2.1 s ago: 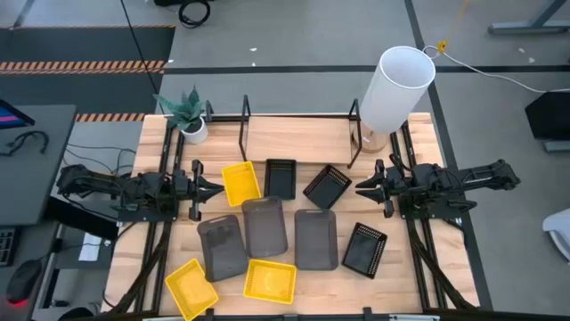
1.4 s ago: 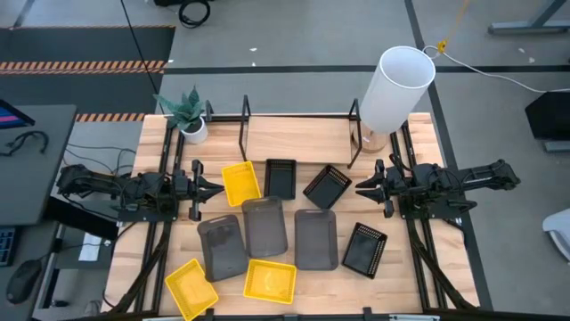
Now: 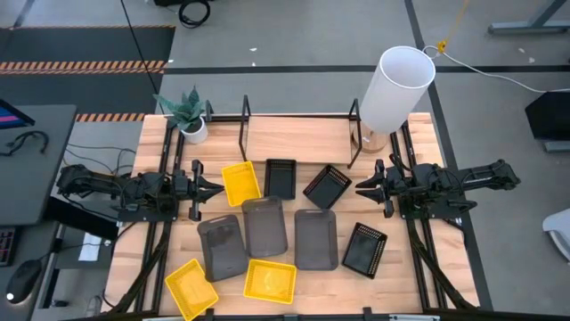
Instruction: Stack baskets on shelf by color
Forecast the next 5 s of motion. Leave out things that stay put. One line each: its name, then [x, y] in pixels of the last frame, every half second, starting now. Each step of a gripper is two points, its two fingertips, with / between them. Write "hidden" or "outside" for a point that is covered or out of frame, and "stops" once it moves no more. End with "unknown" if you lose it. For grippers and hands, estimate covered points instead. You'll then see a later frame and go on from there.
robot's left gripper: [224, 187]/[224, 189] [224, 187]/[224, 189] [224, 186]/[223, 188] [224, 199]/[224, 200] [228, 197]/[228, 199] [237, 217]/[237, 220] [237, 219]/[237, 221] [235, 224]/[236, 227] [229, 255]/[230, 260] [222, 271]/[224, 282] [225, 273]/[227, 283]

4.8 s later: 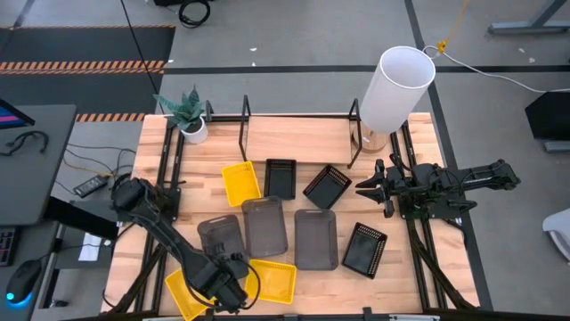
gray translucent basket: [223, 248] [223, 248] [221, 244] [221, 243] [218, 239] [218, 237] [218, 236] [217, 234] [226, 229] [252, 217] [260, 212]
robot's left gripper: [225, 273]/[227, 283] [226, 271]/[227, 281] [222, 268]/[223, 275] [221, 272]/[221, 273] [218, 271]/[218, 271] [222, 271]/[222, 271] [221, 270]/[221, 270] [219, 269]/[219, 269] [231, 264]/[231, 264] [267, 251]/[267, 251] [271, 245]/[272, 245]

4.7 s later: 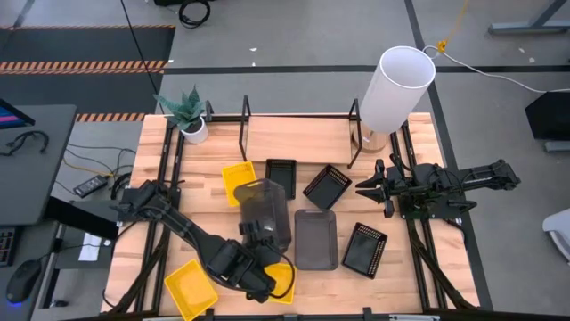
gray translucent basket: [263, 212] [259, 213] [255, 213] [258, 216] [258, 219] [259, 220] [261, 221] [262, 223] [255, 221] stops
robot's left gripper: [269, 249]/[269, 249] [267, 245]/[267, 245] [264, 248]/[264, 248] [267, 251]/[267, 251] [265, 254]/[265, 254] [264, 254]/[265, 254] [264, 252]/[265, 256] [263, 251]/[265, 257] [255, 250]/[256, 256] stops

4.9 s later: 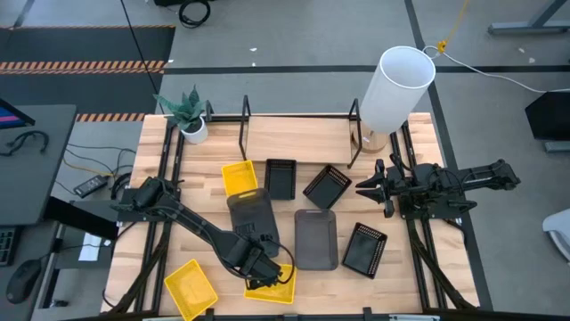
gray translucent basket: [316, 240] [316, 240] [316, 240] [316, 240] [316, 240] [316, 240] [316, 240] [316, 240] [316, 240] [313, 231] [310, 222]
robot's left gripper: [257, 254]/[257, 255] [253, 252]/[253, 252] [257, 252]/[257, 253] [255, 252]/[256, 257] [265, 245]/[267, 256] [309, 261]/[310, 272] [317, 264]/[318, 272] [318, 268]/[319, 282] [312, 265]/[312, 276] [313, 271]/[313, 272] [312, 254]/[312, 254]

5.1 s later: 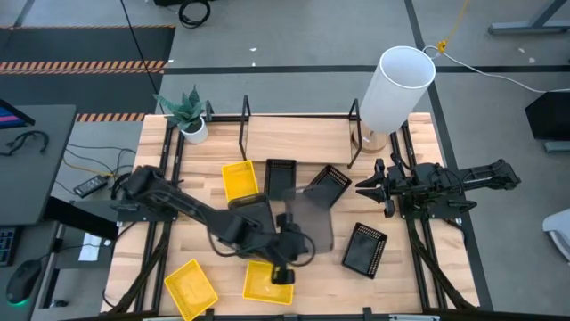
gray translucent basket: [254, 224] [254, 224] [254, 224] [254, 224] [253, 226] [252, 230] [252, 230] [254, 230] [257, 228] [263, 219] [278, 175]
gray translucent basket: [254, 225] [254, 225] [254, 225] [254, 225] [253, 227] [252, 230] [252, 231] [254, 230] [257, 229] [263, 220] [278, 176]
gray translucent basket: [309, 220] [273, 215] [253, 221] [252, 223] [252, 227] [252, 230] [252, 230] [254, 229] [257, 228] [263, 218] [278, 175]
robot's left gripper: [307, 252]/[307, 252] [278, 245]/[278, 245] [259, 254]/[259, 255] [253, 253]/[253, 253] [254, 260]/[254, 261] [253, 254]/[256, 264] [260, 252]/[264, 263] [259, 255]/[261, 263] [260, 261]/[260, 262] [270, 253]/[270, 255] [279, 205]/[279, 206]

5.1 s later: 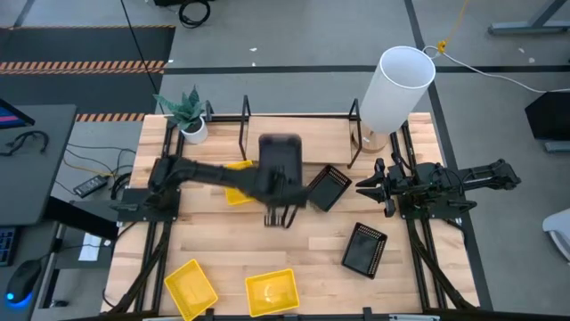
gray translucent basket: [281, 167] [277, 135] [267, 127] stops
gray translucent basket: [281, 168] [277, 136] [267, 128] stops
gray translucent basket: [281, 166] [277, 134] [267, 126] stops
black perforated basket: [327, 187] [327, 187] [327, 187] [327, 187] [327, 187] [327, 187] [327, 187] [327, 187] [325, 186] [324, 186] [314, 172]
robot's left gripper: [280, 194]/[280, 196] [279, 152]/[279, 153] [271, 149]/[271, 150] [266, 145]/[266, 150] [267, 142]/[268, 152] [295, 152]/[295, 163] [317, 198]/[315, 208] [321, 196]/[318, 205] [318, 200]/[316, 209] [314, 204]/[314, 204] [310, 193]/[310, 193]

